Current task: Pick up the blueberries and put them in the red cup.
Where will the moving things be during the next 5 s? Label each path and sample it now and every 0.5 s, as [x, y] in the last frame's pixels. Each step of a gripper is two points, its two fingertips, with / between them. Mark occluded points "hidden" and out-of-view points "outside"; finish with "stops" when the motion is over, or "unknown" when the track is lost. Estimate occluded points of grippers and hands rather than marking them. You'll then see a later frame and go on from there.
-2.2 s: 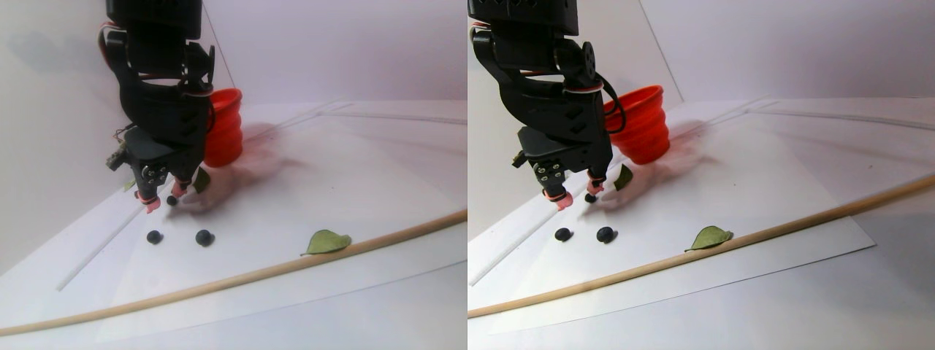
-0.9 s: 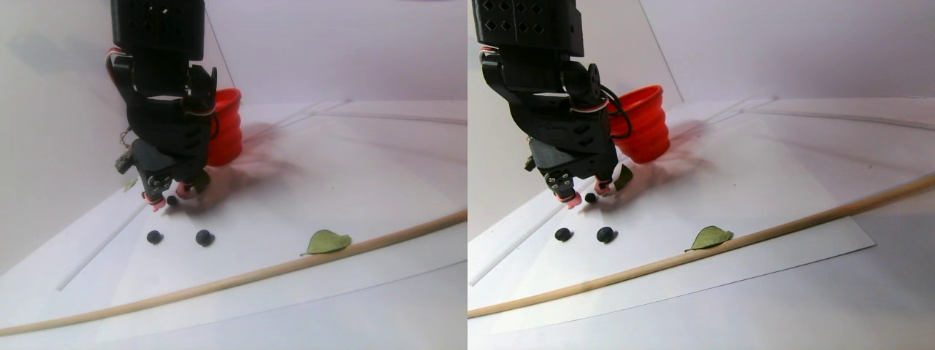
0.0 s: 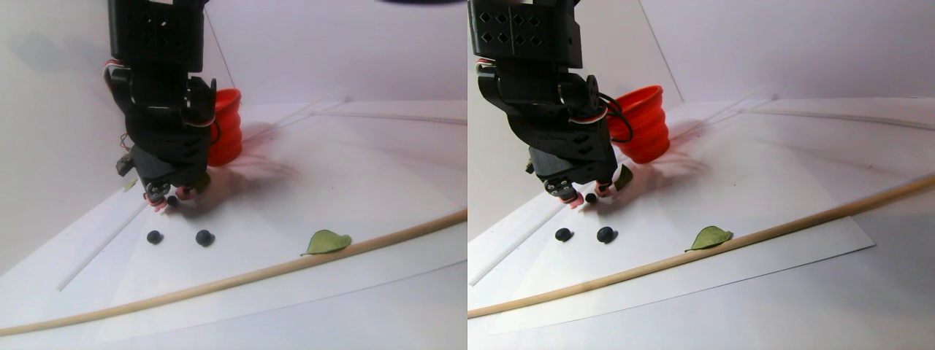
blueberry: [172, 201] [173, 200] [174, 196] [174, 187] [170, 177] [168, 163] [165, 149] [158, 130] [173, 116] [189, 103] [205, 89]
black gripper with pink tips: [162, 210]/[186, 197] [165, 208]/[183, 197] [166, 204]/[183, 193] [164, 193]/[183, 184] [160, 181]/[179, 173] [157, 166]/[177, 159] [153, 150]/[175, 144] [146, 131]/[168, 127] [162, 117]/[184, 113] [178, 103]/[199, 100] [194, 89]/[215, 86]

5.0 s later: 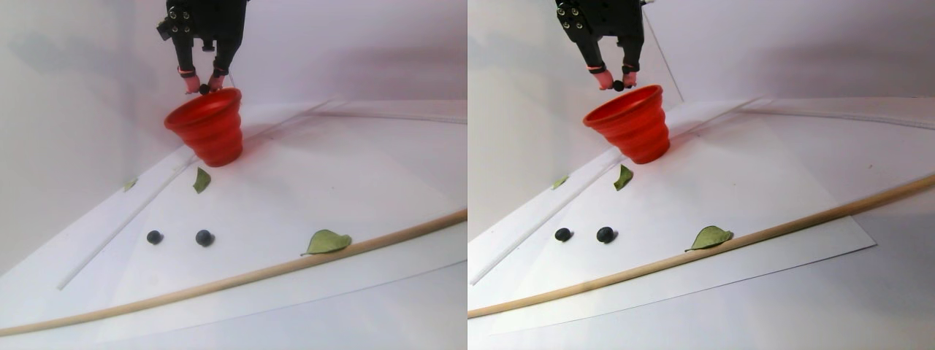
black gripper with pink tips: [194, 89]/[215, 86] [185, 89]/[207, 87] [175, 90]/[199, 88] [165, 90]/[191, 89] [124, 96]/[156, 95] [95, 118]/[136, 115] [83, 150]/[127, 143] [82, 178]/[125, 166] [96, 201]/[134, 184] [111, 210]/[144, 193] [122, 224]/[152, 205]

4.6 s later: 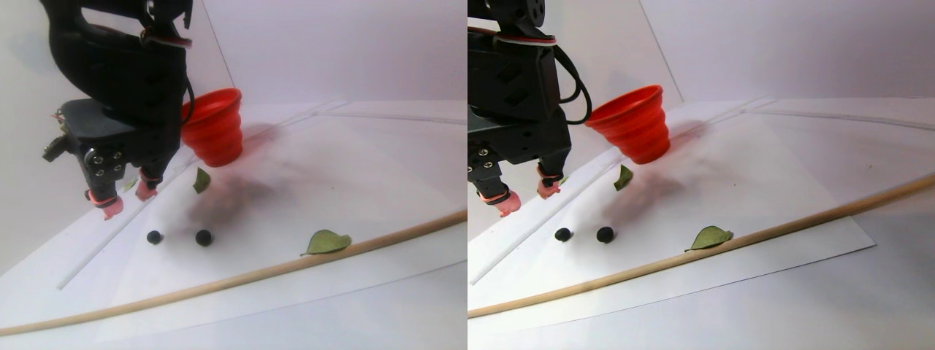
blueberry: [153, 236] [153, 236] [153, 236] [153, 236] [153, 236] [153, 236] [153, 237] [152, 237] [155, 231] [160, 206] [165, 188]
black gripper with pink tips: [112, 214]/[145, 197] [124, 226]/[153, 207] [128, 236]/[157, 214] [131, 244]/[161, 220] [134, 248]/[161, 226] [136, 249]/[162, 227] [139, 251]/[162, 230] [142, 252]/[162, 232] [146, 244]/[165, 225] [150, 215]/[169, 201] [153, 195]/[174, 184]

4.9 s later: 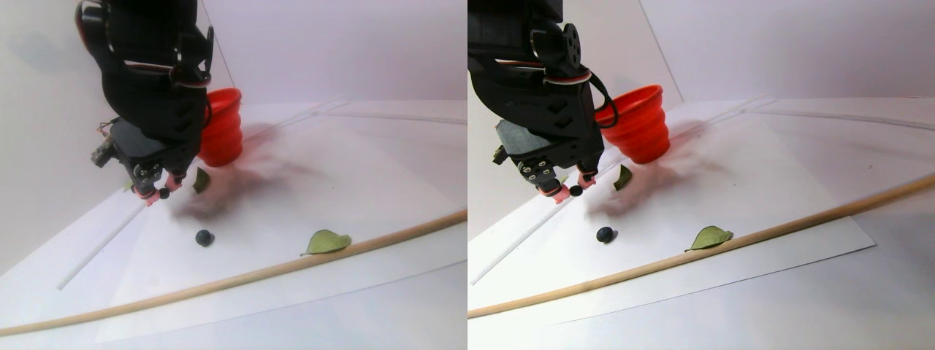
blueberry: [164, 192] [169, 170] [175, 148] [177, 127] [182, 116] [193, 108] [200, 103] hidden hidden hidden hidden
black gripper with pink tips: [152, 200]/[172, 188] [157, 175]/[178, 165] [163, 151]/[183, 142] [165, 130]/[186, 122] [170, 118]/[191, 111] [182, 109]/[202, 103] [190, 103]/[209, 98] [189, 104]/[211, 98] [186, 101]/[211, 94] [166, 100]/[194, 97] [146, 111]/[179, 106]

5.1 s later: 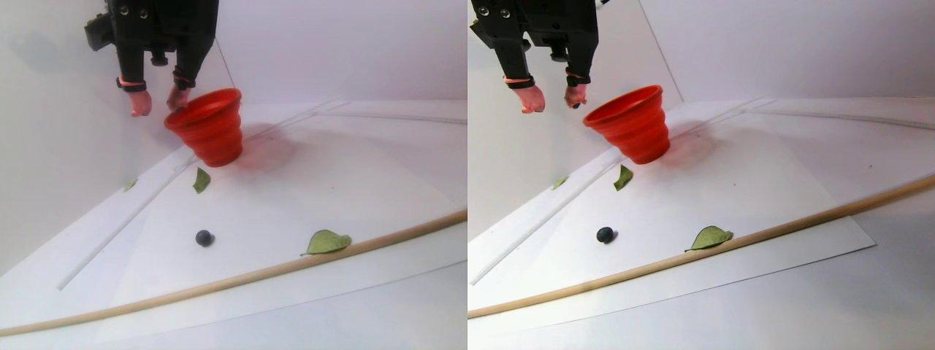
black gripper with pink tips: [142, 114]/[177, 108] [126, 136]/[165, 128] [118, 155]/[161, 145] [131, 179]/[170, 166] [149, 198]/[182, 182] [159, 228]/[191, 206] [169, 245]/[200, 220] [179, 249]/[208, 223] [184, 254]/[213, 228] [189, 258]/[216, 232] [192, 255]/[217, 231]

